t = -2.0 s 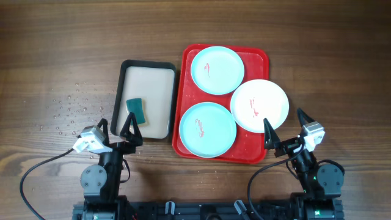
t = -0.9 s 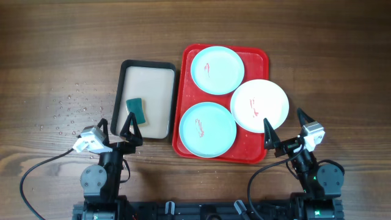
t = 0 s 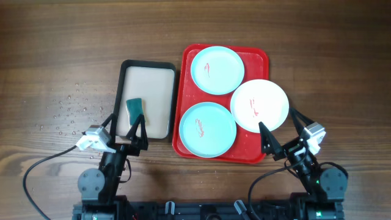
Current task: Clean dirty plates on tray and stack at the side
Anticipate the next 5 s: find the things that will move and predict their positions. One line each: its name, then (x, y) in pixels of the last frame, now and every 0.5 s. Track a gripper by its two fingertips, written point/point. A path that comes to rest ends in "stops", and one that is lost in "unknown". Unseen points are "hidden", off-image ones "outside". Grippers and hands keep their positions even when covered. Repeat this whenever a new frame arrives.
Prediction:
green and yellow sponge: (136, 112) (137, 113) (137, 113) (137, 115) (135, 118) (136, 114) (137, 108) (199, 126) (185, 131) (216, 131) (193, 132)
robot's left gripper: (112, 117)/(139, 114) (104, 100)/(133, 84) (117, 123)/(132, 114) (122, 114)/(137, 108) (123, 116)/(137, 111) (132, 131)/(132, 131) (134, 110)/(134, 110) (197, 124)/(197, 124) (182, 135)/(182, 135) (216, 135)/(216, 135) (184, 134)/(184, 134)
robot's right gripper: (261, 122)/(289, 108) (268, 96)/(298, 95) (231, 129)/(249, 128) (233, 126)/(251, 127) (234, 124)/(250, 124) (235, 139)/(246, 139) (227, 132)/(232, 132) (232, 131)/(232, 131) stops

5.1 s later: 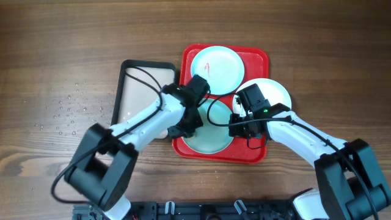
green and yellow sponge: (189, 132) (141, 109) (142, 117) stops
mint green plate: (206, 126) (210, 128) (220, 108) (211, 100) (209, 101) (209, 101) (213, 103) (215, 105) (247, 99) (316, 86) (324, 103)
robot's left gripper: (185, 132)/(186, 132) (135, 108)/(135, 108) (122, 117)/(150, 105) stops
robot's right gripper: (233, 131)/(233, 131) (237, 127)/(238, 127) (249, 106)/(249, 106) (232, 99)/(232, 99) (230, 100)/(230, 100) (230, 100)/(230, 100) (233, 102)/(233, 102) (237, 103)/(237, 103) (250, 104)/(251, 104) (358, 109)/(358, 109) (312, 95)/(322, 101)

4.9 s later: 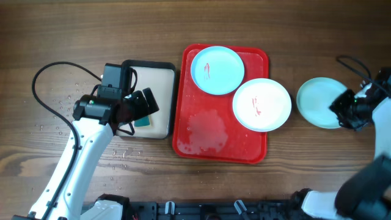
green and yellow sponge: (142, 117) (142, 117) (142, 117) hidden (142, 120) (142, 120) (143, 117) (146, 112) (165, 110) (201, 114) (221, 123)
white plate: (262, 105) (258, 106) (225, 127) (217, 130) (216, 130) (216, 130) (216, 130) (216, 130) (217, 130) (217, 127) (217, 122)
robot's left gripper: (122, 117)/(150, 104) (122, 117)/(150, 104) (122, 117)/(150, 104) (137, 130)/(148, 125) (131, 120)/(149, 112) (138, 117)/(140, 117) (140, 122)/(140, 122) (137, 113)/(137, 113) (174, 111)/(174, 111) (195, 113)/(195, 113) (191, 121)/(191, 121)
robot's right gripper: (330, 109)/(337, 117) (283, 106)/(287, 107) (253, 120)/(253, 120) (244, 115)/(250, 115) (246, 121)/(253, 121) (247, 122)/(253, 122) (247, 122)/(254, 122) (249, 123)/(256, 123) (247, 117)/(254, 117) (241, 122)/(242, 123) (241, 124)/(242, 124)

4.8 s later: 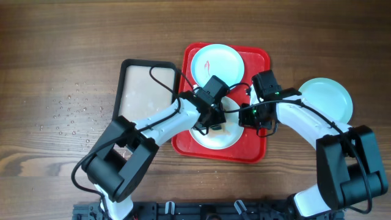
green and yellow sponge: (218, 125) (226, 120) (201, 121) (218, 122) (158, 98) (137, 106) (137, 110) stops
white plate: (216, 122) (218, 121) (215, 121) (217, 122) (225, 113) (227, 106) (226, 103) (224, 101) (258, 94) (315, 92) (324, 99)
robot's left gripper: (213, 122)/(213, 122) (219, 115)/(219, 115) (188, 125)/(188, 125) (224, 118)/(224, 118) (152, 92)/(152, 92) (123, 111)/(137, 104) (113, 103)/(141, 88) stops
robot's right gripper: (242, 123)/(242, 123) (243, 124)/(244, 124) (241, 125)/(241, 125) (244, 125)/(244, 125) (249, 118)/(249, 118) (256, 102)/(256, 102) (243, 101)/(243, 101) (243, 99)/(243, 99) (245, 97)/(245, 97) (343, 107)/(344, 107) (278, 76)/(285, 78)

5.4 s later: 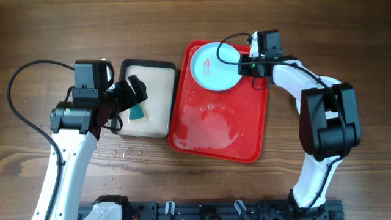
green and yellow sponge: (137, 110) (137, 110) (138, 111) (140, 112) (141, 113) (151, 107) (182, 111) (209, 118) (222, 118) (195, 115) (181, 104)
light blue plate: (217, 67) (221, 112) (215, 118) (211, 120) (211, 120) (211, 120) (211, 119) (210, 117) stops
robot's left gripper: (114, 103)/(141, 88) (114, 103)/(141, 88) (119, 111)/(138, 100) (138, 122)/(138, 122) (136, 117)/(139, 116) (142, 100)/(142, 100) (195, 104)/(195, 104) (186, 115)/(186, 115) (224, 113)/(224, 113) (182, 110)/(182, 110) (150, 93)/(151, 93)
robot's right gripper: (239, 66)/(241, 66) (247, 115)/(247, 115) (251, 106)/(251, 106) (249, 110)/(250, 110) (247, 109)/(252, 109) (245, 106)/(249, 106) (235, 115)/(235, 115) stops

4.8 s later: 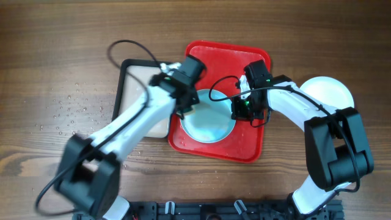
green and yellow sponge: (188, 107) (170, 99) (163, 105) (155, 112) stops
light blue plate: (208, 116) (208, 116) (217, 115) (227, 113) (225, 91) (228, 90) (229, 86) (242, 86) (313, 83) (326, 103) (326, 103)
robot's left gripper: (179, 101)/(179, 101) (166, 99)/(166, 99) (167, 104)/(167, 104) (136, 111)/(159, 105) (130, 102)/(160, 94) stops
robot's right gripper: (233, 118)/(234, 118) (233, 116)/(234, 116) (233, 116)/(234, 116) (254, 109)/(254, 109) (251, 89)/(251, 89) (248, 87)/(248, 87) (248, 85)/(248, 85) (248, 89)/(249, 89) (344, 108)/(344, 108) (285, 99)/(298, 100) (272, 121)/(308, 103)

